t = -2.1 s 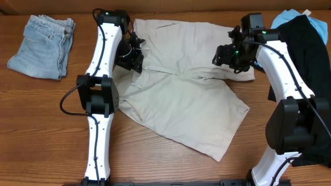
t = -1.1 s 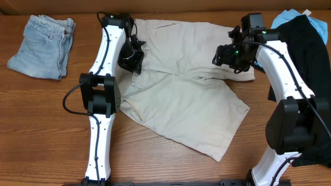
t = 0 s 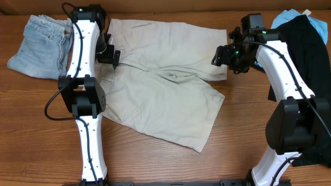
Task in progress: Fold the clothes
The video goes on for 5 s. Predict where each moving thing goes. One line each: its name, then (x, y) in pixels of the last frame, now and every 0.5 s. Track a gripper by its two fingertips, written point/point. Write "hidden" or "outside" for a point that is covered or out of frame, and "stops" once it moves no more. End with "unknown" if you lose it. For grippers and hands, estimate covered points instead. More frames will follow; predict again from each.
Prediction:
beige shorts: (158, 79) (158, 79) (158, 79) (159, 78) (165, 77) (171, 76) stops
robot's left gripper: (92, 66)/(115, 67) (61, 36)/(96, 33) (58, 82)/(93, 75) (71, 97)/(101, 89) (76, 98)/(104, 89) (80, 94)/(108, 86) (79, 111)/(105, 95) (97, 119)/(109, 100) (109, 122)/(119, 107) (115, 119)/(117, 116) (116, 118)/(116, 118)
robot's right gripper: (212, 64)/(229, 68) (195, 84)/(217, 85) (187, 121)/(207, 121) (196, 112)/(214, 115) (206, 88)/(220, 92) (227, 73)/(243, 80) (235, 72)/(257, 87) (219, 98)/(241, 113) (219, 102)/(241, 117) (213, 121)/(233, 133) (210, 133)/(226, 144)

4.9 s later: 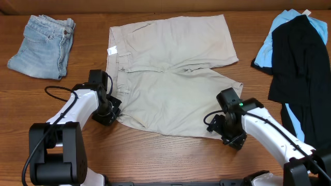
beige shorts: (173, 76) (173, 77) (169, 79) (165, 81) (163, 77) (162, 72) (160, 67) (157, 66) (153, 65) (153, 65) (158, 70)
robot's left gripper: (116, 118)/(116, 118) (115, 120)/(116, 119) (103, 106)/(103, 105) (96, 122)/(96, 121) (99, 109)/(99, 108) (96, 78)/(96, 77) (87, 67)/(89, 63) (73, 77)/(91, 58) (83, 81)/(105, 67) (85, 90)/(108, 76) (85, 95)/(109, 82)
robot's right gripper: (210, 133)/(229, 145) (218, 134)/(218, 135) (230, 105)/(230, 105) (240, 113)/(240, 114) (223, 70)/(223, 70) (211, 53)/(211, 53) (200, 36)/(202, 37) (199, 45)/(220, 50) (211, 57)/(230, 62) (209, 67)/(219, 69) (217, 87)/(217, 87)

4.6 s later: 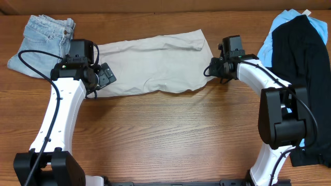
beige shorts: (153, 65) (159, 71) (165, 77) (167, 79) stops
robot's left gripper: (85, 91)/(108, 78) (85, 96)/(109, 83) (84, 95)/(110, 85) (84, 92)/(110, 83) (84, 91)/(110, 83) (84, 94)/(109, 86) (66, 84)/(91, 77) (78, 82)/(99, 78) (92, 80)/(110, 78) (101, 82)/(108, 81) (102, 83)/(102, 83)
robot's right gripper: (211, 69)/(217, 70) (219, 93)/(219, 93) (217, 80)/(233, 84) (215, 79)/(215, 79) (208, 64)/(208, 64) (211, 55)/(213, 55) (210, 60)/(227, 62) stops

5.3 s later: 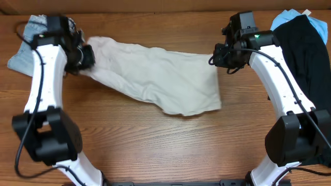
beige shorts: (158, 76) (158, 79) (169, 82) (169, 82) (169, 82) (166, 84) (153, 81) stops
robot's left gripper: (90, 62)/(91, 62) (129, 54)/(130, 54) (180, 78)/(185, 82) (179, 83)/(198, 97) (187, 83)/(202, 102) (171, 103)/(188, 119) (155, 98)/(167, 117) (176, 83)/(193, 101) (177, 78)/(200, 85) (173, 84)/(190, 88) (178, 85)/(178, 85)
robot's right gripper: (214, 62)/(217, 63) (209, 67)/(209, 67) (232, 46)/(232, 46) (237, 47)/(241, 49) (236, 49)/(241, 51) (236, 49)/(241, 51) (236, 50)/(242, 52) (236, 49)/(243, 52) (235, 49)/(244, 52) stops

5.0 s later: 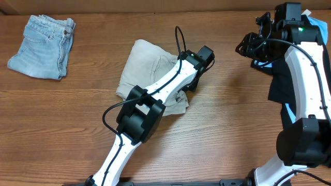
beige shorts: (153, 81) (119, 72) (126, 39) (61, 30) (18, 33) (5, 40) (14, 44) (24, 43) (34, 43) (37, 44) (37, 44)
robot's left gripper: (178, 85)/(178, 85) (140, 69)/(141, 69) (112, 25)/(112, 25) outside outside outside (24, 23)/(25, 23) (60, 30)/(81, 32) (16, 19)/(44, 14) (50, 44)/(72, 39) (51, 40)/(74, 36)
robot's right gripper: (236, 51)/(245, 54) (237, 50)/(246, 53) (239, 51)/(248, 53) (238, 51)/(248, 54) (238, 52)/(247, 55) (238, 51)/(248, 54) (238, 50)/(247, 53) (233, 49)/(243, 52) (230, 50)/(246, 54) (230, 52)/(247, 57) (230, 46)/(253, 52)

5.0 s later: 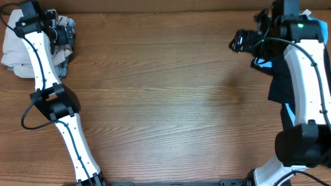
robot's left gripper: (51, 40)/(74, 36) outside outside outside outside outside outside outside outside (39, 21)/(79, 22) (48, 73)/(86, 70)
robot's right gripper: (230, 46)/(253, 52) (263, 47)/(298, 50) (277, 81)/(318, 81) (279, 60)/(320, 62) (254, 82)/(287, 79) (235, 104)/(262, 100) (233, 108)/(260, 105) stops

